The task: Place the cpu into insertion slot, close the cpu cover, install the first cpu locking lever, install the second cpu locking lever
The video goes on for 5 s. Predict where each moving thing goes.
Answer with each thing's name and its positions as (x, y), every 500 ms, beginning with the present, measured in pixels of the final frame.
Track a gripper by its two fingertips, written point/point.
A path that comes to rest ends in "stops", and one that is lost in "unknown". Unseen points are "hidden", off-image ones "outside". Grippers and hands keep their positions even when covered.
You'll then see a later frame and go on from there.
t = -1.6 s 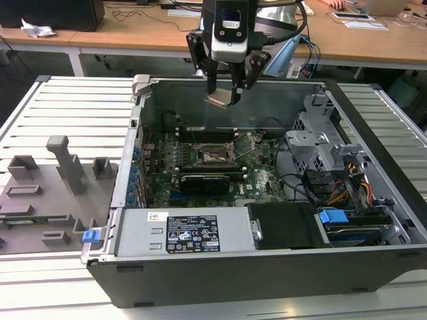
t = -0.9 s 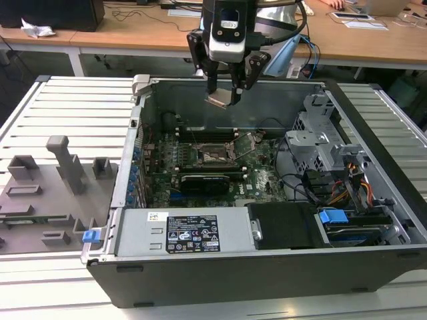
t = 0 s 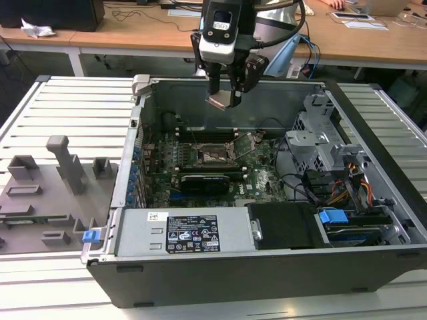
silver CPU chip: (222, 100) (222, 101) (222, 102) (222, 103) (222, 104) (222, 109) (222, 114) (222, 119) (222, 124) (221, 129) (221, 134)
gripper: (233, 105)/(215, 95) (233, 107)/(216, 96) (232, 109)/(217, 97) (232, 110)/(217, 98) (232, 111)/(217, 99) (231, 115)/(218, 102) (230, 121)/(219, 108) (229, 126)/(220, 112) (227, 132)/(221, 117) (226, 137)/(221, 122) (225, 142)/(221, 127)

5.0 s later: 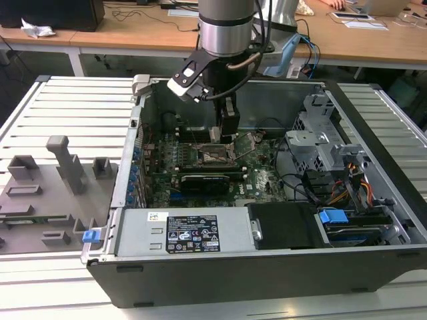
silver CPU chip: (221, 134) (220, 136) (219, 138) (218, 140) (217, 141) (217, 142) (216, 145) (216, 146) stops
gripper: (225, 142)/(221, 127) (224, 144)/(221, 130) (223, 147)/(221, 133) (222, 148)/(220, 134) (220, 149)/(217, 135) (218, 151)/(216, 137) (217, 153)/(215, 140) (217, 154)/(215, 141) (217, 155)/(215, 141) stops

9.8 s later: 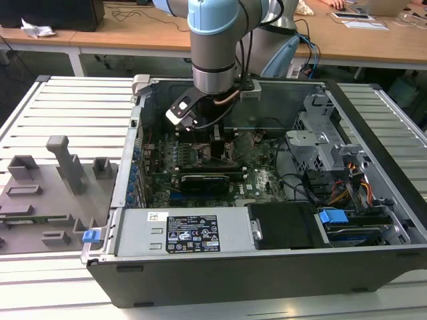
gripper: (215, 160)/(213, 145) (215, 158)/(214, 145) (216, 155)/(215, 150) (215, 153)/(215, 152) stops

